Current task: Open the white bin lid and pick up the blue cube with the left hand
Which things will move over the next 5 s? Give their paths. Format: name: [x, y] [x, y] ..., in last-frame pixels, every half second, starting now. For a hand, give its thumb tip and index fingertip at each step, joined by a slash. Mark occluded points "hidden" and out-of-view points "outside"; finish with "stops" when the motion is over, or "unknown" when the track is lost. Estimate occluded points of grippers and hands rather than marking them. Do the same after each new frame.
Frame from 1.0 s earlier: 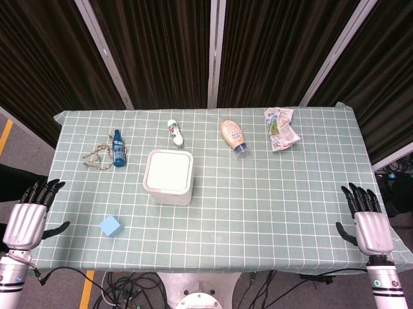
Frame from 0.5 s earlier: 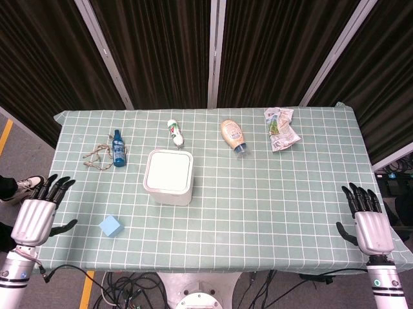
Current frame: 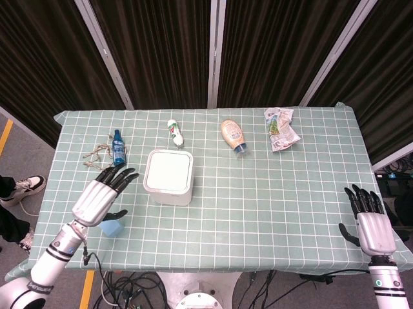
white bin lid: [168, 171] [170, 171] [171, 162] [170, 149] stops
blue cube: [111, 226] [111, 226] [111, 226] [111, 226] [111, 226] [111, 226] [112, 225] [112, 223] [112, 199] [158, 182] [168, 178]
left robot hand: [127, 211]/[139, 174] [143, 212]/[159, 178] [137, 210]/[151, 175] [122, 212]/[132, 175] [113, 235]/[122, 198] [112, 242]/[120, 209] [115, 236]/[121, 213] [116, 232]/[119, 215] [117, 209]/[120, 190] [159, 192]/[168, 170] [166, 186]/[180, 154]

